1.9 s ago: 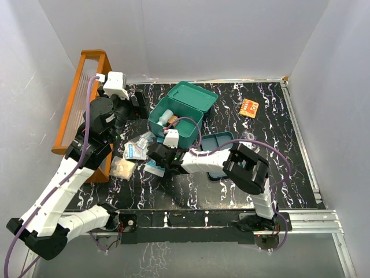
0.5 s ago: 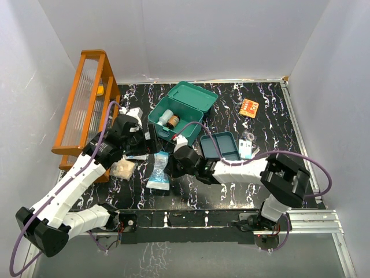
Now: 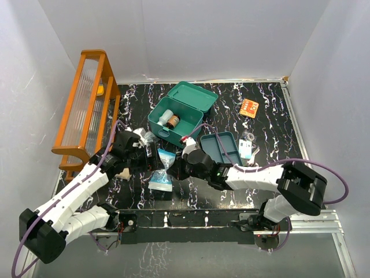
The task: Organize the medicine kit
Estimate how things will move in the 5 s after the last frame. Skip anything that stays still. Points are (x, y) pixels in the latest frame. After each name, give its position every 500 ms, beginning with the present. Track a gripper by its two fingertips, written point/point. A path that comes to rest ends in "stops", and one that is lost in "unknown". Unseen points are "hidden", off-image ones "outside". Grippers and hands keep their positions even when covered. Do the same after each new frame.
blue and white pouch: (163, 171) (169, 160) (171, 162) (169, 149) (177, 122) (179, 118) (181, 118) (181, 122) (183, 125) (182, 130) (182, 132)
robot's left gripper: (147, 170)/(164, 167) (162, 165)/(169, 164) (167, 160)/(169, 160) (168, 147)/(170, 147) (177, 119)/(179, 120) (178, 110)/(180, 110) (180, 120)/(181, 121) (182, 122)/(183, 123) (184, 127)/(186, 128) (187, 135)/(187, 136) (180, 132)/(184, 135)
robot's right gripper: (167, 171)/(168, 170) (173, 162)/(174, 161) (174, 163)/(175, 162) (183, 151)/(192, 148) (199, 140)/(209, 139) (203, 139)/(214, 138) (202, 140)/(213, 139) stops

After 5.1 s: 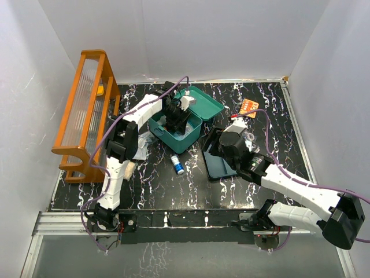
blue and white pouch: (182, 133) (183, 133) (185, 133) (189, 133) stops
robot's left gripper: (179, 130)/(184, 134) (179, 125)/(184, 129) (179, 130)/(182, 132) (192, 140)/(195, 143) (191, 126)/(194, 127) (187, 130)/(189, 131) (188, 121)/(194, 123) (156, 117)/(169, 120) (136, 134)/(151, 133) (133, 152)/(145, 150) (134, 156)/(145, 155)
robot's right gripper: (200, 139)/(212, 141) (200, 138)/(212, 141) (199, 139)/(211, 141) (206, 140)/(217, 145) (209, 140)/(220, 145) (207, 141)/(218, 146) (207, 142)/(218, 146) (205, 142)/(216, 147) (201, 145)/(212, 149) (197, 150)/(208, 154) (195, 145)/(204, 149)

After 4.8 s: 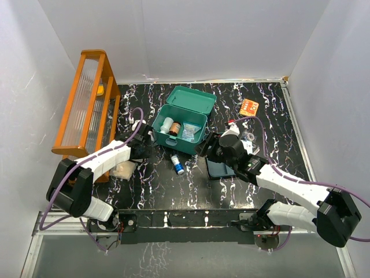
white gauze packet: (134, 152) (134, 151) (133, 151) (133, 150) (133, 149) (140, 143) (161, 144) (177, 153) (179, 156) (184, 140) (187, 124)
robot's left gripper: (136, 156)/(146, 155) (134, 154)/(145, 155) (131, 152)/(145, 154) (136, 153)/(141, 154) (139, 155)/(140, 155) (140, 151)/(141, 151) (154, 149)/(155, 149) (170, 156)/(170, 157) (170, 156)/(170, 158) (159, 135)/(169, 145) (135, 123)/(153, 126)
robot's right gripper: (195, 147)/(205, 150) (196, 143)/(205, 147) (197, 141)/(207, 144) (198, 141)/(208, 143) (199, 140)/(209, 142) (192, 139)/(203, 138) (179, 149)/(190, 135) (179, 159)/(178, 142) (183, 163)/(182, 160) (185, 155)/(185, 153) (185, 120)/(188, 120)

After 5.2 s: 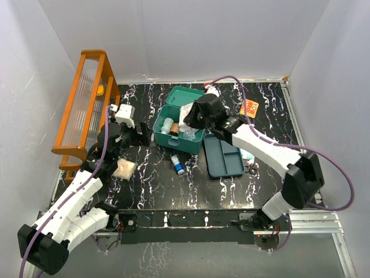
white gauze packet: (188, 117) (190, 124) (190, 127) (190, 128) (191, 129) stops
robot's left gripper: (134, 126)/(152, 129) (136, 126)/(154, 129) (137, 126)/(155, 129) (139, 127)/(156, 130) (139, 127)/(157, 131) (140, 127)/(157, 131) (141, 128)/(158, 131) (133, 114)/(152, 114) (128, 107)/(148, 105) stops
robot's right gripper: (185, 120)/(187, 120) (189, 125)/(191, 126) (187, 126)/(190, 127) (188, 123)/(194, 125) (192, 119)/(199, 122) (187, 120)/(195, 120) (183, 116)/(191, 116) (180, 139)/(192, 137) (179, 164)/(190, 160) (173, 170)/(182, 165) (175, 170)/(181, 167)

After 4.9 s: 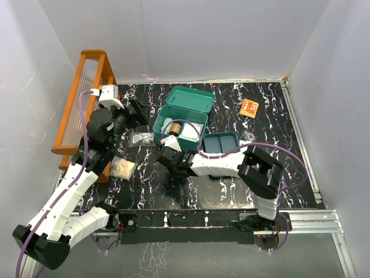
small white bottle with blue label: hidden hidden hidden hidden (180, 129) (174, 123) hidden hidden hidden hidden hidden
robot's left gripper: (130, 107)/(150, 105) (130, 108)/(150, 106) (131, 108)/(150, 106) (128, 107)/(149, 105) (117, 115)/(137, 107) (127, 127)/(146, 120) (136, 136)/(154, 131) (138, 137)/(155, 132) (137, 137)/(154, 132) (133, 133)/(151, 128) (128, 136)/(139, 131)
robot's right gripper: (175, 170)/(181, 166) (175, 171)/(180, 168) (175, 171)/(182, 168) (172, 170)/(176, 167) (176, 147)/(180, 144) (177, 125)/(181, 122) (171, 135)/(174, 132) (171, 140)/(173, 136) (169, 139)/(172, 135) (167, 124)/(174, 117) (178, 123)/(187, 118)

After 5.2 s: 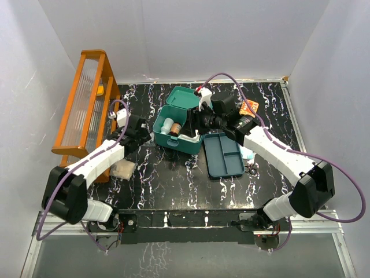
clear bag of white items: (142, 139) (142, 139) (143, 139) (143, 139) (144, 138) (142, 137) (144, 127) (157, 109) (179, 108) (188, 122) (192, 130)
robot's left gripper: (129, 144)/(143, 136) (129, 145)/(143, 136) (129, 147)/(142, 137) (136, 144)/(145, 135) (139, 140)/(144, 136) (140, 135)/(141, 135) (135, 127)/(136, 127) (155, 110)/(156, 110) (178, 109)/(178, 109) (188, 127)/(189, 128) (193, 128)/(193, 128)
robot's right gripper: (180, 131)/(189, 127) (180, 136)/(189, 132) (179, 138)/(187, 134) (178, 139)/(187, 135) (178, 139)/(187, 136) (179, 139)/(187, 136) (180, 136)/(189, 133) (189, 124)/(200, 122) (207, 120)/(219, 121) (213, 116)/(225, 120) (213, 117)/(225, 121)

